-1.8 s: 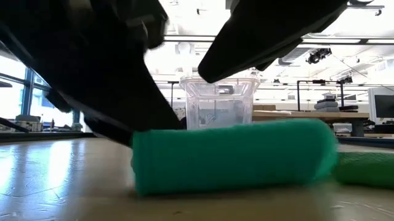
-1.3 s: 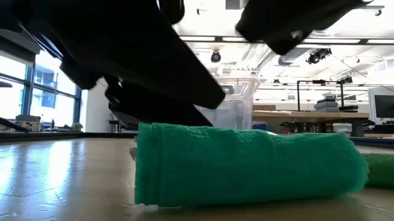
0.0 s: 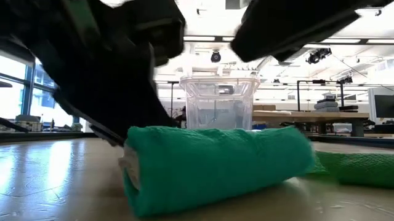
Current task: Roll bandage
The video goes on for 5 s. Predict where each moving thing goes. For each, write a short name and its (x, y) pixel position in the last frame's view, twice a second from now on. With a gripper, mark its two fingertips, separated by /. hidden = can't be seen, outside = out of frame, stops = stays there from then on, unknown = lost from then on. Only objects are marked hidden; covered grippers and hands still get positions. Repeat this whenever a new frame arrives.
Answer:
teal bandage roll: (212, 167) (163, 167) (169, 160) (174, 152) (175, 146) (160, 149) (145, 165) (127, 168) (128, 166) (142, 156) (155, 153)
robot's left gripper: (179, 157)/(179, 157) (145, 145)/(145, 145) (146, 147)/(146, 147) (94, 170)/(94, 170) (82, 170)/(82, 170) (116, 161)/(116, 161) (106, 167)/(106, 167) (105, 167)/(105, 167) (112, 156)/(112, 155) (92, 52)/(81, 35) (130, 137)/(129, 134)
robot's right gripper: (234, 54)/(230, 59) (194, 151)/(173, 141) (199, 174)/(173, 162) (199, 197)/(192, 191) (198, 183)/(193, 177) (207, 191)/(187, 180) (183, 141)/(161, 141) (131, 111)/(130, 115) (111, 145)/(112, 145) (117, 149)/(117, 149) (148, 70)/(148, 70)

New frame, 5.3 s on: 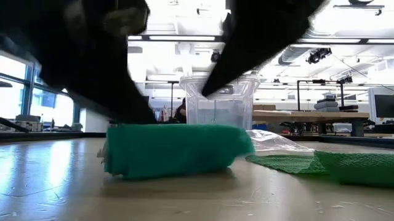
teal bandage roll: (174, 150) (156, 144) (159, 144) (159, 144) (159, 143) (159, 143) (159, 143) (160, 145) (180, 153) stops
clear zipper bag: hidden hidden hidden hidden (25, 119) (38, 100) (60, 68) (95, 58) (105, 77) (169, 34) (163, 49)
robot's left gripper: (150, 120)/(151, 119) (113, 71)/(112, 68) (70, 69)/(69, 65) outside outside outside outside outside outside outside outside
robot's right gripper: (201, 96)/(201, 96) (217, 101)/(211, 100) (192, 117)/(188, 115) (211, 81)/(200, 84) (237, 51)/(221, 59) outside outside outside outside outside outside

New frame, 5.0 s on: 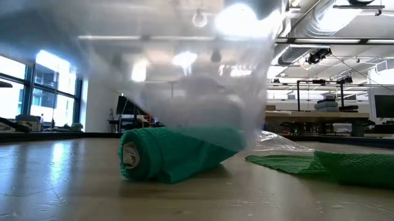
clear zipper bag: (163, 49) (157, 46) (154, 28) (231, 15) (226, 21) (222, 28) (188, 51) (166, 60) (182, 49) (209, 34) (225, 25)

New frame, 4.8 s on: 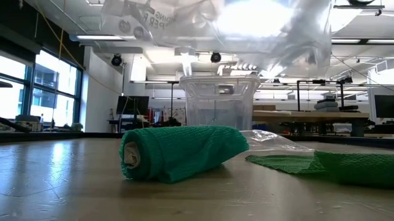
clear zipper bag: (225, 25) (226, 27) (227, 29) (232, 27) (230, 26) (223, 26) (217, 27) (225, 40) (220, 50) (197, 49) (185, 47)

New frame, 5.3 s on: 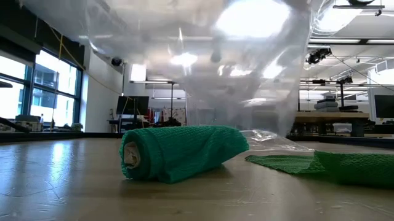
clear zipper bag: (191, 49) (188, 48) (180, 53) (151, 55) (167, 55) (166, 58) (151, 67) (154, 61) (156, 64) (153, 66) (158, 65)

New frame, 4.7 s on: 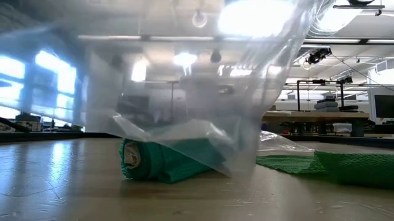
clear zipper bag: (151, 68) (162, 64) (161, 66) (151, 68) (147, 72) (146, 81) (145, 89) (139, 77) (126, 49) (149, 53) (154, 72)
robot's right gripper: outside outside outside outside outside outside outside outside outside (189, 11)/(189, 11) (178, 55)/(178, 55)

